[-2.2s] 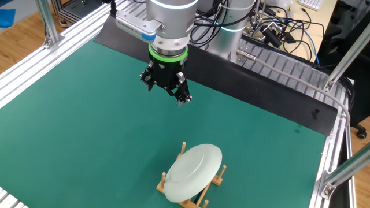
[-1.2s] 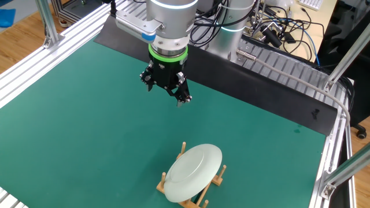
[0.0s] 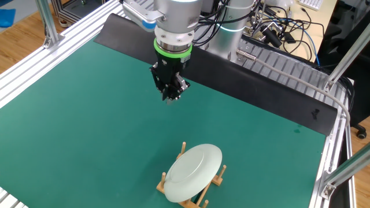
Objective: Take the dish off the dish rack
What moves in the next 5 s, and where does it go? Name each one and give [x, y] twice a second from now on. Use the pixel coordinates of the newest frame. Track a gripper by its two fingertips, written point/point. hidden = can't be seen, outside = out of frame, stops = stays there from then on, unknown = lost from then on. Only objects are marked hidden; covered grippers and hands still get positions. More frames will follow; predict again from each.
gripper: [164, 100]/[169, 104] [168, 104]/[172, 107] [173, 108]/[175, 109] [175, 110]/[177, 112] [177, 113]/[179, 114] stops

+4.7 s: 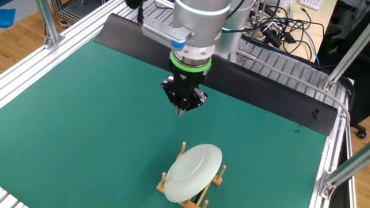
gripper: [177, 114]/[180, 116] [177, 114]/[180, 115] [175, 113]/[184, 117] [178, 120]/[191, 128] [183, 126]/[198, 137] [194, 133]/[208, 146] [202, 140]/[220, 158] [207, 145]/[225, 166] [204, 151]/[227, 175] [202, 155]/[225, 181] [198, 156]/[222, 182]

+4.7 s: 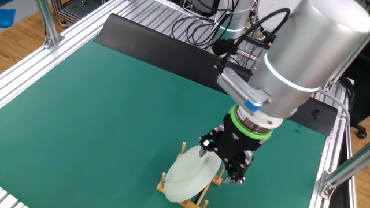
pale green dish: [193, 173] [193, 173] [193, 173] [193, 173] [190, 171] [184, 166] [181, 165] [179, 164] [179, 164] [188, 170] [202, 180]
wooden dish rack: [191, 183] [191, 183] [191, 183] [191, 183] [191, 183] [189, 183] [188, 182] [187, 182] [185, 182] [201, 191] [228, 205]
gripper: [201, 156]/[224, 183] [197, 156]/[221, 182] [193, 156]/[218, 182] [190, 157]/[214, 181] [180, 159]/[206, 183] [168, 153]/[195, 176] [166, 154]/[190, 172] [169, 157]/[187, 171] [172, 159]/[186, 169] [175, 160]/[185, 167] [179, 161]/[183, 164]

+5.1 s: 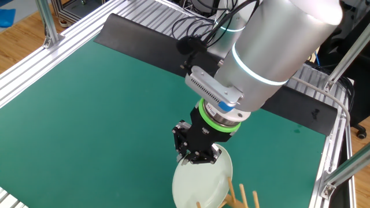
pale green dish: [202, 180] [203, 175] [204, 171] [204, 168] [200, 165] [192, 159] [186, 156] [184, 158] [182, 163] [182, 169] [180, 172]
gripper: [179, 161]/[183, 164] [178, 156]/[183, 159] [178, 152]/[183, 154] [178, 149]/[182, 152] [172, 147]/[177, 150] [164, 143]/[169, 146] [160, 141]/[164, 144] [158, 142]/[162, 145] [157, 147]/[161, 150] [157, 151]/[162, 154] [157, 151]/[163, 155]

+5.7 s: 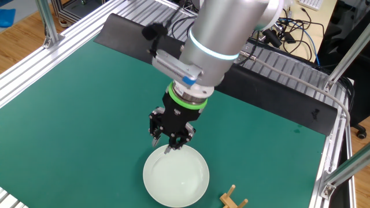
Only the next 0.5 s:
gripper: [154, 146]/[165, 153] [157, 140]/[163, 143]

